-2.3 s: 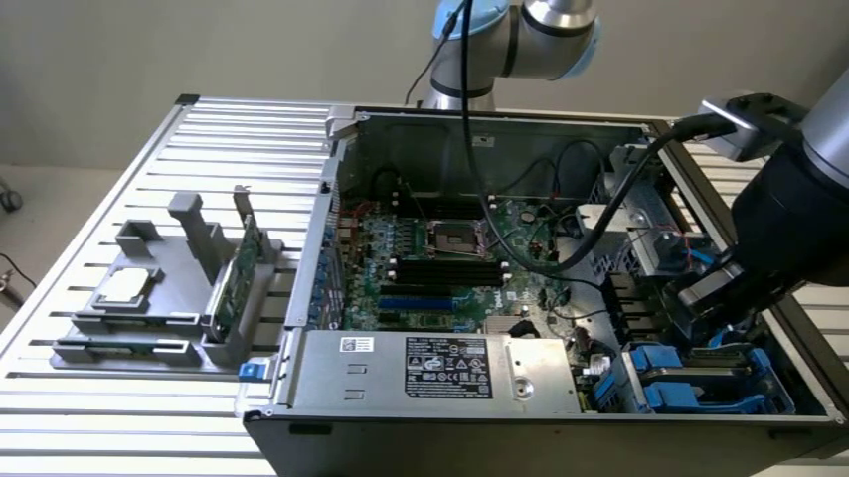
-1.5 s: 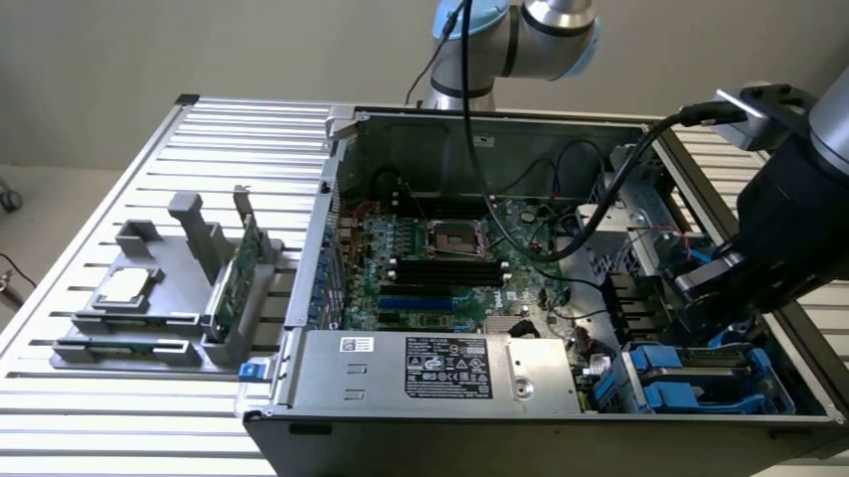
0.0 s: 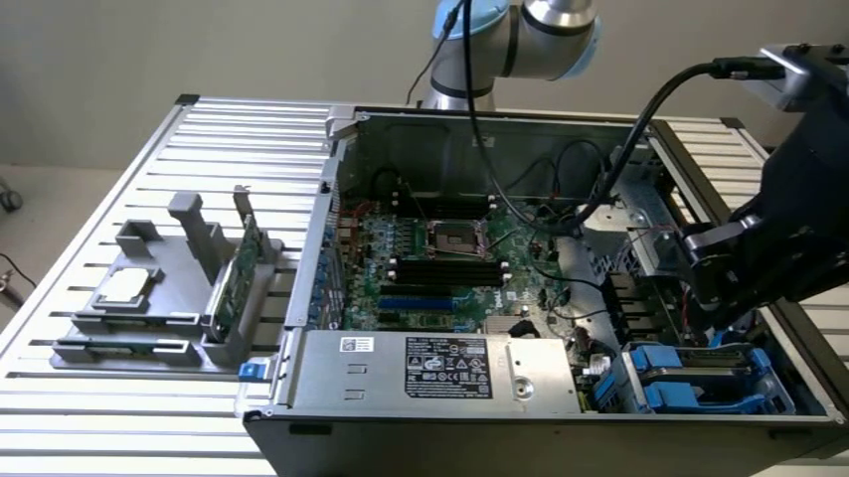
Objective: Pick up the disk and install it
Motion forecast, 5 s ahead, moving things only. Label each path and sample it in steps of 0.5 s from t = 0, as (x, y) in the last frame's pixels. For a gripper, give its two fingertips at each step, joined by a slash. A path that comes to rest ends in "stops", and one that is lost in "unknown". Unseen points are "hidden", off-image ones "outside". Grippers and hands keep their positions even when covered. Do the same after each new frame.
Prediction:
gripper: (709, 324)/(695, 325) (713, 322)/(698, 322) (715, 320)/(700, 319) (719, 316)/(704, 315) (725, 311)/(710, 310) (732, 306)/(717, 305) (740, 302)/(724, 300) (747, 298)/(732, 296) (754, 297)/(738, 295) stops

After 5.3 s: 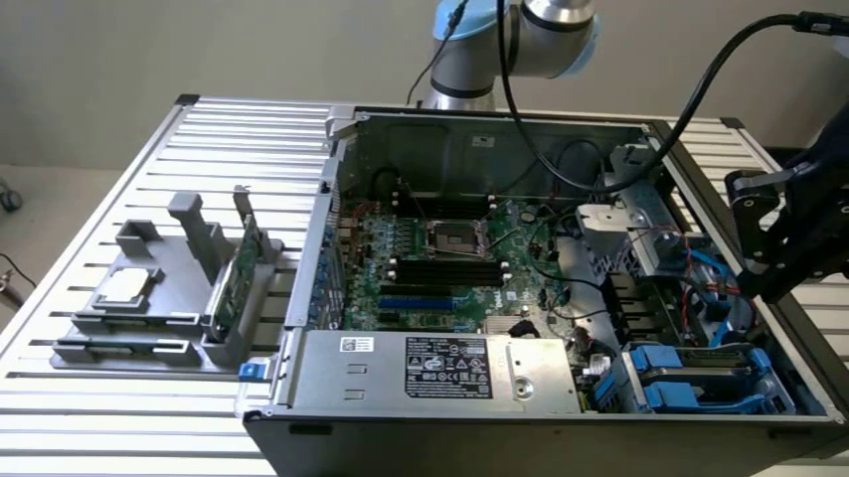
gripper: (758, 300)/(742, 296) (761, 303)/(744, 299) (763, 307)/(747, 302) (762, 312)/(745, 307) (758, 319)/(741, 314) (755, 325)/(738, 320) (753, 330)/(737, 324) (750, 336)/(734, 329) (749, 339)/(733, 332) (755, 339)/(739, 332) (764, 341)/(748, 334)

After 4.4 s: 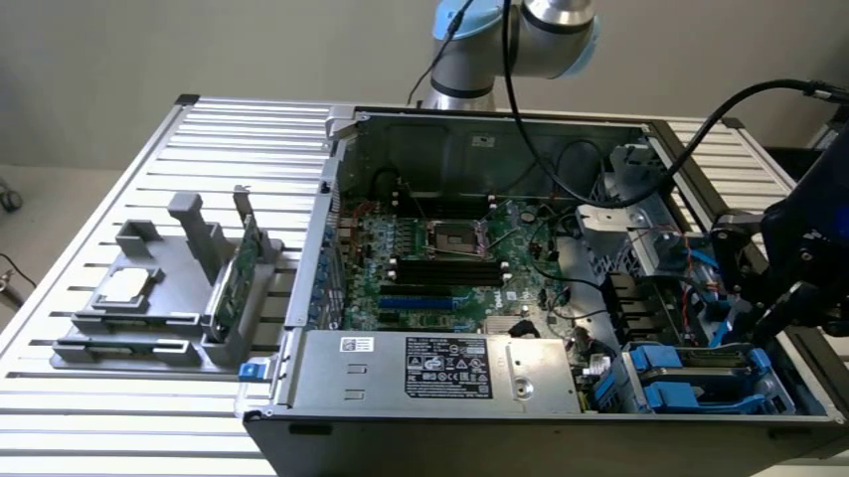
gripper: (753, 339)/(737, 332) (762, 341)/(746, 333) (769, 346)/(752, 339) (763, 346)/(747, 338) (760, 341)/(745, 333) (761, 343)/(746, 334) (763, 345)/(748, 336) (764, 349)/(749, 340) (765, 352)/(750, 342) (759, 352)/(744, 342) (757, 351)/(742, 341)

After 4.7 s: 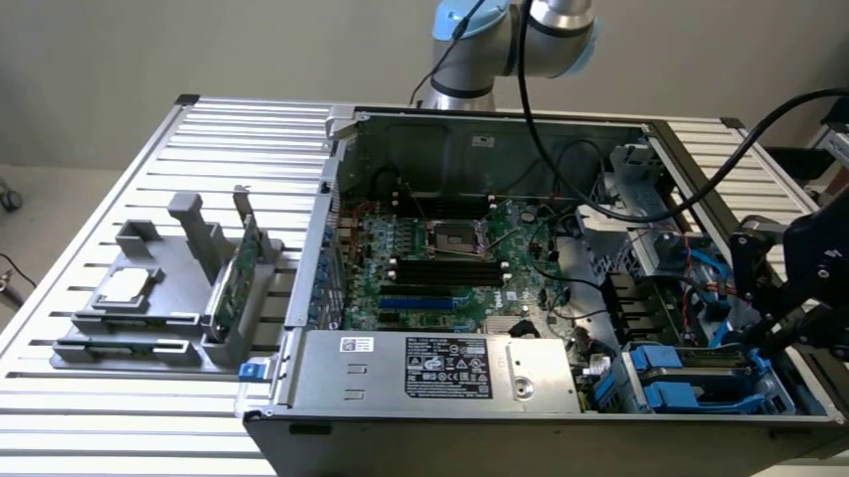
gripper: (758, 352)/(743, 342) (756, 351)/(741, 340) (753, 348)/(739, 338) (756, 349)/(734, 333) (754, 352)/(731, 334) (751, 354)/(728, 336) stops

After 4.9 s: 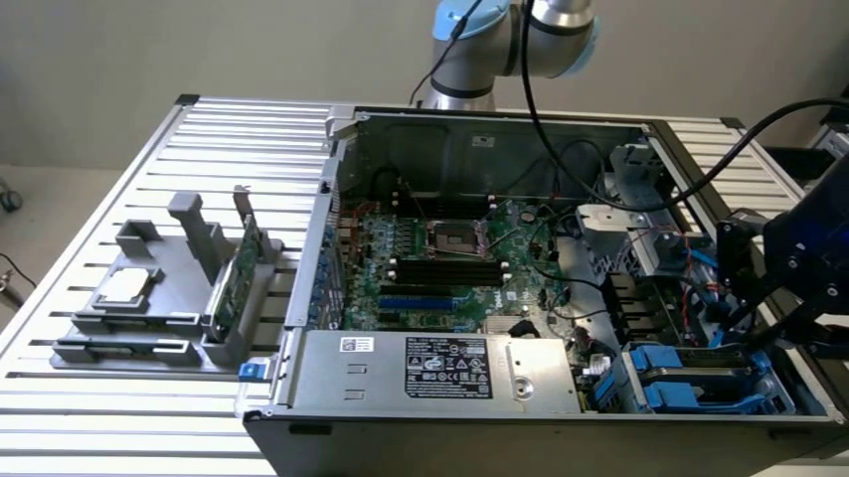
blue and red drive cables: (715, 297) (714, 297) (713, 297) (713, 297) (711, 296) (709, 294) (706, 292) (703, 291) (700, 290) stops
gripper: (746, 348)/(726, 330) (743, 346)/(723, 328) (740, 343)/(722, 327) (735, 338)/(724, 329) (731, 336)/(724, 330) (728, 332)/(722, 326) (730, 326)/(723, 320) (726, 322)/(719, 317) (719, 325)/(712, 319) (716, 331)/(710, 325) (714, 333)/(707, 327)

